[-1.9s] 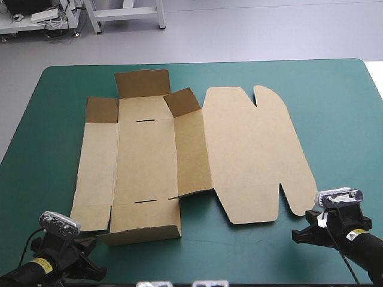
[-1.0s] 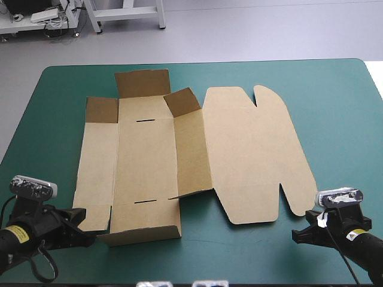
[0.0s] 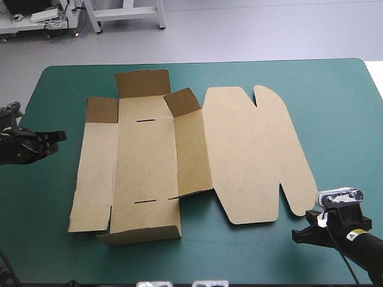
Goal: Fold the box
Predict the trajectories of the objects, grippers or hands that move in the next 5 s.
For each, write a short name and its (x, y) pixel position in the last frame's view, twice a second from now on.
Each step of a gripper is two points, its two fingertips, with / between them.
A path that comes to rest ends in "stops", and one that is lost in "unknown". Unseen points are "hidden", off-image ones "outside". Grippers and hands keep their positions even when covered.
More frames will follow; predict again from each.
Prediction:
brown cardboard box: (190, 157) (190, 157) (190, 157) (190, 157) (190, 157) (192, 156) (193, 156) (191, 168) (199, 179) (214, 188) (222, 198)
left gripper: (58, 148)/(65, 137) (59, 179)/(61, 160) (60, 184)/(71, 170) (65, 187)/(82, 175) (79, 185)/(95, 175) (104, 181)/(110, 177) (105, 179)/(108, 177) (99, 158)/(103, 157) (112, 138)/(115, 139) (141, 128)/(143, 130) (169, 130)/(170, 132)

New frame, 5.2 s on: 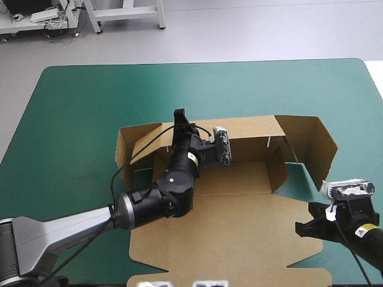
left gripper: (178, 130)/(179, 133) (178, 138)/(180, 141) (178, 138)/(180, 141) (178, 138)/(180, 141) (179, 139)/(180, 141) (181, 139)/(182, 142) (183, 139)/(184, 142) (183, 139)/(184, 142) (185, 138)/(186, 141) (189, 133)/(187, 154) (208, 145)/(207, 173)
right gripper: (297, 228)/(310, 204) (309, 172)/(324, 149) (296, 97)/(306, 99) (296, 121)/(299, 115) (294, 141)/(299, 134) (282, 167)/(289, 154) (282, 185)/(281, 164) (284, 194)/(277, 173) (277, 175)/(272, 154) stops

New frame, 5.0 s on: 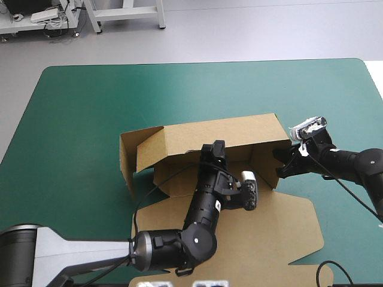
brown cardboard box: (221, 202) (221, 201) (221, 200) (221, 194) (213, 196) (211, 193) (208, 195) (207, 196) (207, 196) (208, 195) (209, 173)
left gripper: (209, 146)/(206, 175) (187, 132)/(236, 132) (90, 79)/(136, 93) (62, 93)/(79, 103) (62, 140)/(70, 134) (64, 150)/(73, 143) (65, 151)/(73, 144) (66, 152)/(74, 145) (67, 153)/(75, 146) (68, 154)/(75, 147) (60, 143)/(60, 141)
right gripper: (278, 172)/(274, 153) (278, 170)/(275, 151) (278, 166)/(276, 148) (278, 147)/(278, 134) (260, 134)/(266, 127) (239, 122)/(246, 119) (238, 105)/(247, 103) (242, 97)/(250, 97) (243, 117)/(251, 115) (241, 133)/(249, 130) (248, 103)/(256, 101)

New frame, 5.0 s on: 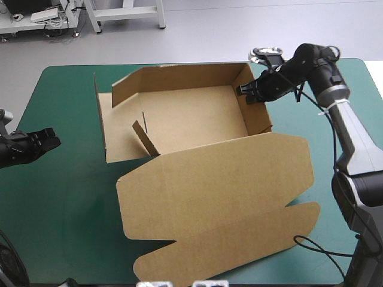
brown cardboard box: (209, 172) (209, 161) (200, 159) (192, 158) (191, 159) (189, 158) (180, 163) (168, 166) (172, 180) (174, 200) (176, 207)
left gripper: (59, 142)/(60, 141) (109, 104)/(109, 107) (115, 101)/(116, 104) (120, 99)/(120, 102) (120, 104)/(120, 107) (122, 107)/(123, 112) (114, 118)/(116, 121) (96, 122)/(103, 121) (99, 134)/(107, 132) (115, 149)/(122, 147) (125, 156)/(132, 155)
right gripper: (248, 102)/(256, 100) (252, 88)/(261, 88) (242, 85)/(251, 85) (232, 82)/(240, 83) (224, 84)/(232, 85) (220, 85)/(228, 86) (205, 90)/(212, 91) (196, 94)/(203, 94) (205, 109)/(213, 108) (218, 137)/(224, 136) (220, 153)/(230, 151)

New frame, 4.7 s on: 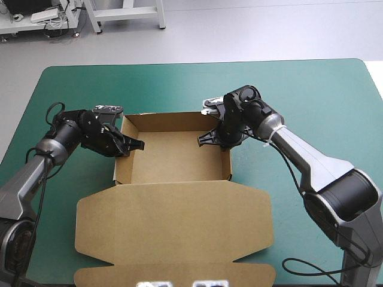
brown cardboard box: (174, 207) (177, 208) (182, 208) (187, 206) (188, 205) (188, 203) (196, 197) (221, 181) (252, 166) (303, 167) (313, 177)
left gripper: (121, 155)/(128, 154) (128, 157)/(135, 156) (129, 152)/(146, 153) (130, 136)/(147, 136) (116, 155)/(132, 161) (99, 184)/(113, 198) (88, 208)/(101, 227) (88, 220)/(101, 241) (87, 231)/(101, 252) stops
right gripper: (222, 150)/(228, 149) (219, 154)/(231, 152) (223, 151)/(239, 147) (217, 119)/(234, 116) (216, 121)/(233, 118) (217, 135)/(234, 131) (229, 139)/(244, 134) (261, 123)/(271, 120) (300, 110)/(307, 109) (365, 120)/(370, 120) (377, 140)/(382, 140)

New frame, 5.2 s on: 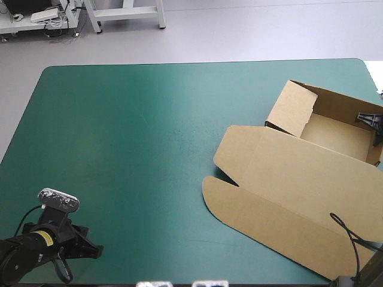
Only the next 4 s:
brown cardboard box: (312, 179) (313, 179) (319, 179) (324, 179) stops
left gripper: (88, 229)/(102, 251) (88, 230)/(102, 251) (88, 230)/(102, 251) (88, 230)/(101, 252) (87, 230)/(101, 252) (89, 226)/(102, 248) (76, 228)/(90, 260) (65, 235)/(82, 272) (72, 241)/(88, 275)
right gripper: (375, 145)/(382, 144) (372, 143)/(382, 143) (378, 142)/(382, 142) (381, 127)/(382, 127) (378, 84)/(382, 92) (341, 87)/(357, 88) (320, 191)/(341, 175) (304, 243)/(323, 222) (302, 248)/(321, 225)

